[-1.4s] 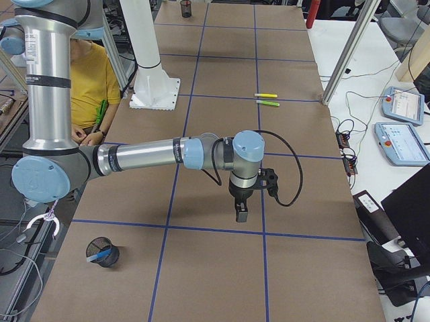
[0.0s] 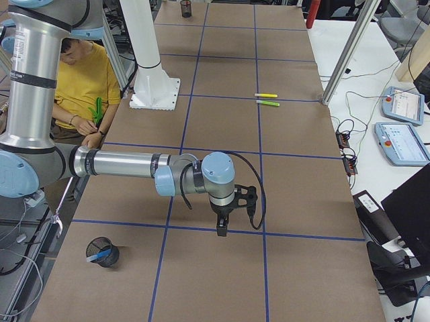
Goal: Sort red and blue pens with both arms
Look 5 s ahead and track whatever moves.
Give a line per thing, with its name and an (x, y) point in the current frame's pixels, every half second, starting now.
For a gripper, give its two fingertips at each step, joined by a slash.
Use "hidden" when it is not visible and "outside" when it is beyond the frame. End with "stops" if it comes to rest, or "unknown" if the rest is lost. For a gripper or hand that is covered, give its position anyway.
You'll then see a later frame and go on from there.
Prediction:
robot's right gripper: (227, 208)/(224, 232) (222, 215)/(219, 239) (212, 219)/(212, 242) (209, 220)/(210, 244) (210, 218)/(211, 241) stops

